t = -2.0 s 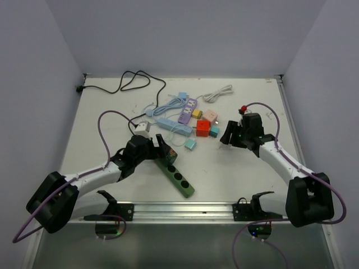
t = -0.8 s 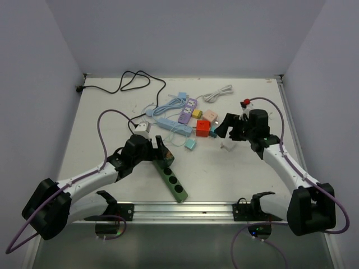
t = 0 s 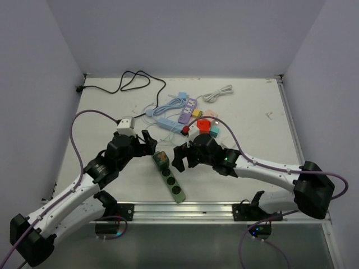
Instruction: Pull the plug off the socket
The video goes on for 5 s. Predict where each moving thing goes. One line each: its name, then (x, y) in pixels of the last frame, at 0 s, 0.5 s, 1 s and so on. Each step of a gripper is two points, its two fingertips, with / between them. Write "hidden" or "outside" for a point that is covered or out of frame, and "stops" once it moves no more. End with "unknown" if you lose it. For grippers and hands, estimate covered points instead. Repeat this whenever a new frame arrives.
green power strip: (169, 177) (169, 177) (169, 177) (171, 175) (172, 169) (165, 165) (161, 164) (162, 163) (165, 162) (167, 159) (167, 155)
dark green cube plug: (161, 160) (161, 160) hidden hidden hidden (165, 146) (164, 145) (166, 145) (169, 144) (172, 143) (174, 141)
robot's left gripper: (138, 141)/(156, 141) (125, 144)/(144, 142) (124, 145)/(143, 143) (129, 148)/(147, 146) (142, 160)/(158, 159) (155, 161)/(169, 161) (161, 160)/(166, 160) (162, 160)/(166, 159) (166, 159)/(169, 158) (167, 156)/(171, 155) (166, 152)/(171, 152)
robot's right gripper: (173, 163)/(187, 154) (154, 162)/(169, 152) (155, 162)/(169, 154) (157, 161)/(168, 155) (164, 152)/(175, 148) (159, 148)/(171, 145) (159, 145)/(170, 144) (161, 145)/(172, 144) (166, 143)/(177, 141) (168, 141)/(179, 140) (169, 138)/(181, 137)

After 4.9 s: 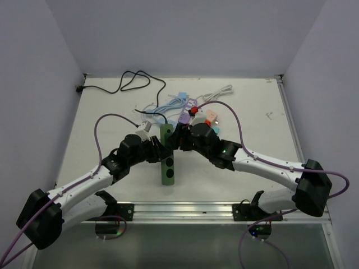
green power strip: (167, 155) (168, 156) (166, 154) (162, 153) (143, 157) (131, 150) (135, 142) (139, 142) stops
dark green cube plug: (174, 140) (176, 142) (176, 139) (182, 135) (210, 127) (234, 126) (237, 127) (239, 127) (246, 127) (241, 119) (236, 120)
robot's left gripper: (166, 152)/(171, 152) (167, 154)/(171, 154) (167, 151)/(171, 151) (153, 152)/(158, 151) (142, 153)/(147, 152) (127, 149)/(132, 146) (128, 137)/(134, 133) (127, 137)/(134, 132) (116, 117)/(126, 114) (119, 123)/(132, 123) (120, 124)/(133, 123)
robot's right gripper: (169, 138)/(180, 137) (172, 140)/(183, 140) (174, 138)/(184, 138) (179, 132)/(190, 133) (210, 126)/(221, 129) (234, 124)/(243, 130) (237, 124)/(245, 130) (238, 124)/(245, 130) (245, 122)/(251, 131) (242, 112)/(247, 119) (234, 116)/(239, 124)

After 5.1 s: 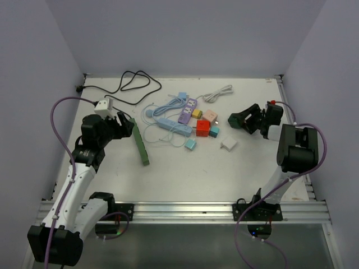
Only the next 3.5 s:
robot's left gripper: (120, 124)/(133, 123) (120, 124)/(134, 124) (121, 124)/(135, 124) (121, 124)/(135, 124) (116, 122)/(131, 122) (112, 122)/(127, 121) (108, 122)/(124, 120) unknown
robot's right gripper: (234, 116)/(239, 124) (235, 116)/(242, 127) (238, 120)/(246, 131) (226, 109)/(240, 116) (211, 122)/(230, 119) (223, 130)/(244, 129) (228, 130)/(250, 131) unknown

